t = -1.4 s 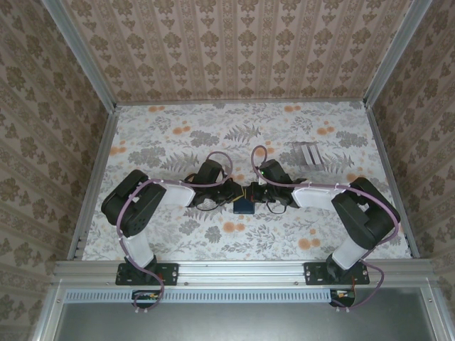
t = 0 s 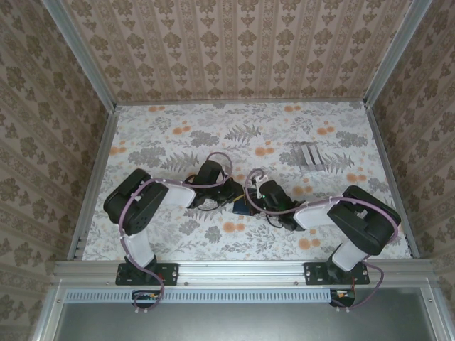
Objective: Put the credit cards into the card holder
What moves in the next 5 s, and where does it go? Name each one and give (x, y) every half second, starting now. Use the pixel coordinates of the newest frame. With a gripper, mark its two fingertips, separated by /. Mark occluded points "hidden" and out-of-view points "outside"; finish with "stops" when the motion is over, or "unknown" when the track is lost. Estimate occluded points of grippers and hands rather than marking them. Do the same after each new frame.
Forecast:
dark blue card holder: (244, 201) (241, 201) (237, 199) stops
robot's left gripper: (243, 195)/(244, 194) (242, 193)/(244, 192) (218, 184)/(220, 182) (208, 194)/(211, 191) (207, 197)/(211, 195) (207, 198)/(211, 196) (206, 198)/(211, 196) (205, 200)/(210, 197) (205, 201)/(210, 198) (202, 200)/(207, 197) (191, 192)/(196, 189)
robot's right gripper: (246, 198)/(246, 198) (246, 199)/(246, 199) (237, 195)/(237, 195) (232, 194)/(239, 190) (239, 196)/(240, 195) (240, 201)/(241, 201) (237, 198)/(240, 197) (238, 197)/(240, 197) (237, 196)/(240, 195) stops

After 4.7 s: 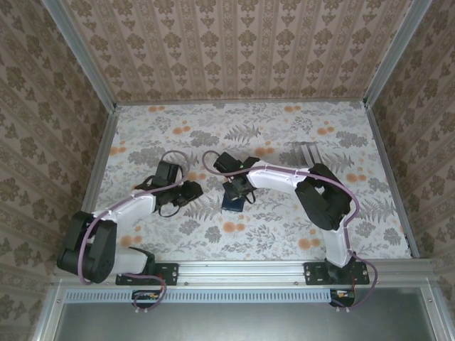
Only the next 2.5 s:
robot's left gripper: (196, 196)/(201, 193) (186, 192)/(194, 187) (155, 172)/(180, 167) (150, 163)/(176, 168) (143, 160)/(167, 164) (138, 161)/(162, 162)
robot's right gripper: (238, 195)/(239, 194) (237, 195)/(242, 193) (271, 156)/(299, 150) (313, 167)/(342, 168) (310, 164)/(335, 166) (309, 155)/(334, 157)

